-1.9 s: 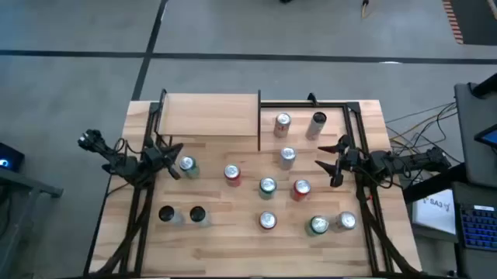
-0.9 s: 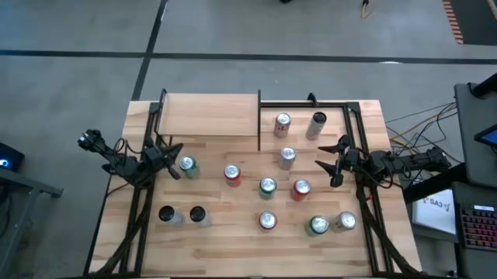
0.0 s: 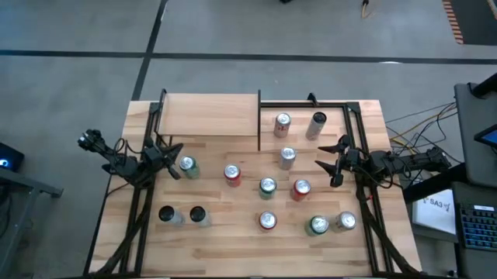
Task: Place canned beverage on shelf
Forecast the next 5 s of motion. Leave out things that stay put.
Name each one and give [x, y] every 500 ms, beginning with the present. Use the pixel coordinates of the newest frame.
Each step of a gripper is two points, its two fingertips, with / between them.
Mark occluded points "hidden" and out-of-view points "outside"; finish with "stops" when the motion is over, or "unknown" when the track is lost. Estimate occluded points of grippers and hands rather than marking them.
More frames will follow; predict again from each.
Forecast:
robot's left gripper: [182, 144]/[182, 144] [182, 144]/[182, 144] [182, 144]/[182, 144] [183, 145]/[183, 145] [183, 145]/[183, 145] [187, 154]/[187, 154] [189, 161]/[189, 161] [197, 163]/[197, 163] [202, 167]/[202, 167] [209, 174]/[209, 174] [213, 177]/[213, 177]
robot's right gripper: [312, 163]/[314, 151] [312, 163]/[314, 151] [312, 163]/[314, 151] [312, 161]/[313, 153] [314, 159]/[314, 153] [315, 157]/[315, 150] [311, 155]/[313, 145] [305, 161]/[307, 151] [298, 166]/[300, 155] [287, 168]/[290, 158] [285, 168]/[287, 156]

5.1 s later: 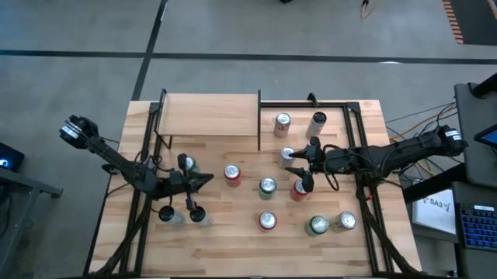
robot's left gripper: [213, 177]/[213, 177] [213, 177]/[213, 177] [213, 176]/[213, 176] [215, 169]/[215, 169] [217, 156]/[217, 156] stops
robot's right gripper: [285, 168]/[287, 156] [285, 168]/[287, 156] [285, 168]/[287, 156] [284, 165]/[288, 153] [283, 161]/[287, 149] [283, 161]/[287, 149] [285, 156]/[285, 152] [284, 160]/[288, 148] [285, 164]/[289, 147] [286, 165]/[289, 148] [285, 159]/[290, 144]

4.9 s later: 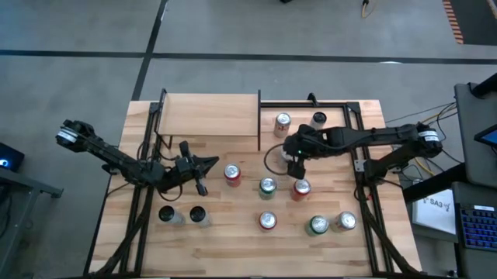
silver beverage can: [287, 158] [287, 158] [287, 158] [287, 158] [287, 158] [287, 158] [287, 158] [287, 158] [278, 156] [269, 155] [257, 153]
robot's right gripper: [285, 161]/[289, 145] [285, 160]/[290, 145] [283, 162]/[289, 147] [284, 159]/[290, 144] [284, 158]/[288, 143] [285, 161]/[290, 146] [284, 161]/[289, 147] [285, 160]/[289, 148] [283, 155]/[287, 143] [278, 154]/[282, 140] [260, 155]/[263, 140]

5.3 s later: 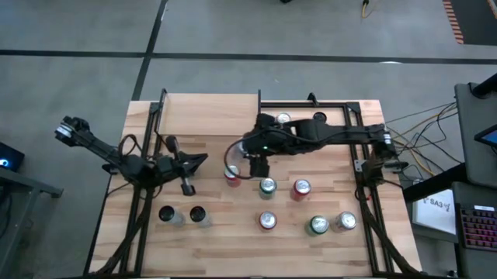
silver beverage can: [240, 150] [221, 138] [224, 121] [237, 122] [241, 121] stops
robot's left gripper: [206, 155]/[206, 155] [199, 161]/[199, 161] [199, 161]/[199, 161] [200, 162]/[200, 162] [203, 166]/[203, 166] [204, 166]/[204, 166] [204, 166]/[204, 166] [204, 166]/[204, 166] [204, 166]/[204, 166] [204, 166]/[204, 166] [212, 168]/[212, 168]
robot's right gripper: [244, 154]/[246, 138] [224, 139]/[227, 123] [227, 123]/[232, 109] [238, 126]/[242, 111] [241, 125]/[245, 112] [243, 123]/[247, 109] [244, 123]/[248, 109] [244, 124]/[248, 109] [242, 124]/[248, 108] [240, 122]/[246, 105] [245, 122]/[250, 104]

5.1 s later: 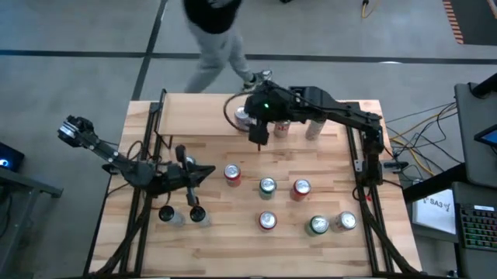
robot's left gripper: [215, 167]/[215, 167] [225, 148]/[225, 148] [232, 136]/[232, 136] [240, 134]/[240, 134] [240, 127]/[240, 127] [232, 129]/[232, 129] [235, 127]/[235, 127] [226, 122]/[226, 122] [227, 137]/[227, 137] [234, 136]/[234, 136] [233, 134]/[233, 134]
robot's right gripper: [247, 125]/[251, 106] [260, 128]/[261, 114] [261, 113]/[264, 107] [256, 111]/[256, 111] [251, 121]/[251, 121] [257, 111]/[257, 111] [250, 110]/[250, 110] [246, 120]/[246, 120] [252, 117]/[252, 117] [254, 114]/[254, 114] [252, 112]/[252, 112]

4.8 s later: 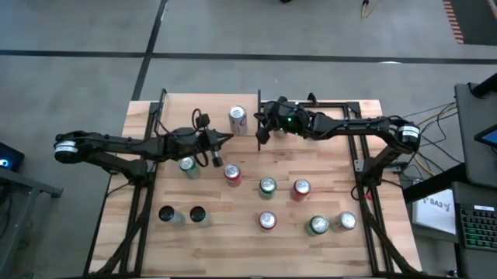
robot's left gripper: [233, 135]/[233, 135] [232, 131]/[232, 131] [230, 124]/[230, 124] [228, 130]/[228, 130] [229, 126]/[229, 126] [228, 125]/[228, 125] [223, 122]/[223, 122] [223, 134]/[223, 134] [225, 127]/[225, 127] [223, 124]/[223, 124] [220, 125]/[220, 125]
robot's right gripper: [253, 114]/[253, 114] [250, 111]/[250, 111] [244, 121]/[244, 121] [249, 119]/[249, 119] [246, 108]/[246, 108] [242, 116]/[242, 116] [241, 122]/[241, 122] [247, 115]/[247, 115] [244, 113]/[244, 113] [240, 121]/[240, 121] [240, 124]/[240, 124]

